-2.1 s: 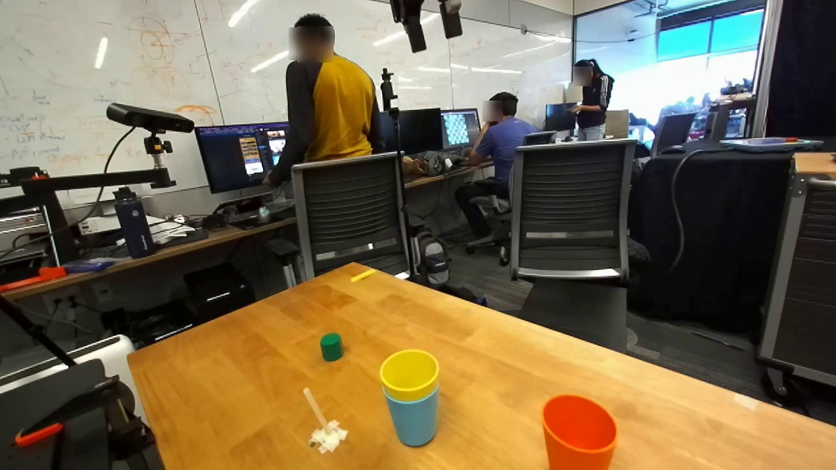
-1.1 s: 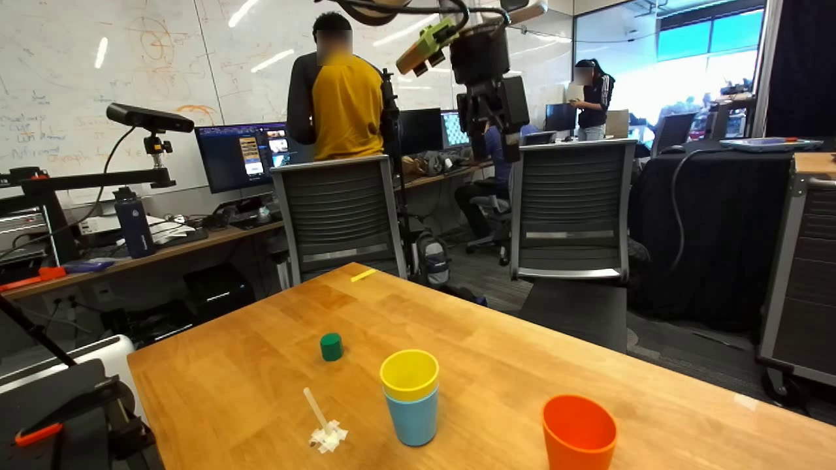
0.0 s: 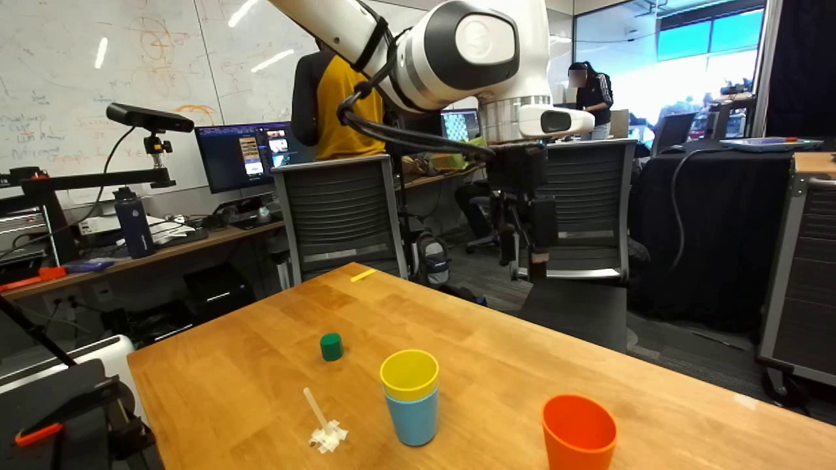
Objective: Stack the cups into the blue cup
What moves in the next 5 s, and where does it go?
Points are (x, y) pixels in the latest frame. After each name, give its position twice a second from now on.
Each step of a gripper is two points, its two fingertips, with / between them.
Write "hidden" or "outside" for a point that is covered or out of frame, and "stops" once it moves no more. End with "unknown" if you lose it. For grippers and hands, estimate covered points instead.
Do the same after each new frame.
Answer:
orange cup: (579, 441) (579, 441) (579, 441) (579, 441) (579, 441) (579, 441) (579, 430) (585, 392) (568, 336) (495, 283) (458, 279)
gripper: (537, 280)/(509, 262) (538, 308)/(512, 286) (547, 344)/(521, 317) (571, 391)/(542, 356) (579, 418)/(549, 378) (572, 436)/(547, 400) (566, 427)/(558, 415) (572, 387)/(571, 385) (557, 333)/(556, 332) (486, 282)/(484, 281) (444, 277)/(442, 277)

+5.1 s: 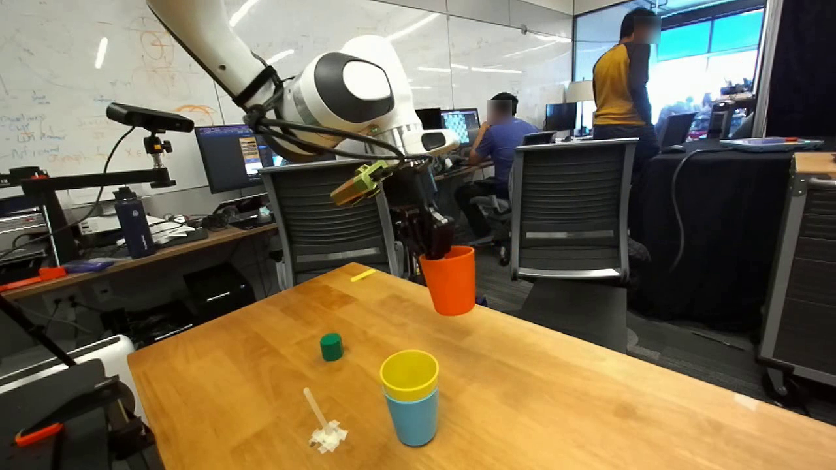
orange cup: (449, 279) (450, 302) (436, 312) (428, 309) (415, 313) (401, 319) (397, 326) (394, 333) (392, 340) (395, 341) (400, 343)
gripper: (442, 283)/(440, 283) (442, 309)/(439, 309) (426, 321)/(424, 322) (418, 319)/(416, 320) (408, 323)/(407, 325) (392, 332)/(390, 334) (386, 337)/(384, 339) (386, 344)/(384, 345) (382, 352)/(380, 354) (381, 354)/(379, 355) (389, 354)/(387, 356)

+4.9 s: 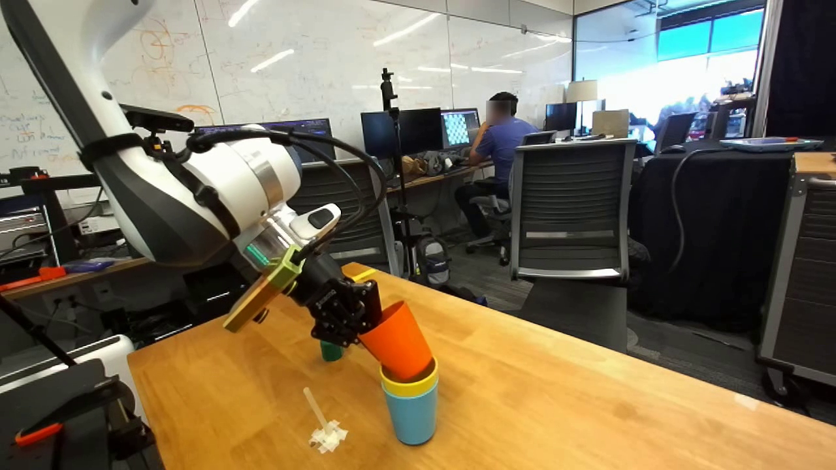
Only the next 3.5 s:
orange cup: (397, 342) (404, 343) (411, 364) (414, 377) stops
gripper: (386, 353)/(384, 355) (394, 353)/(392, 354) (403, 345)/(384, 358) (410, 326)/(371, 352) (426, 263)/(384, 284) (435, 232)/(392, 243) (409, 242)/(375, 236) (441, 137)/(406, 139)

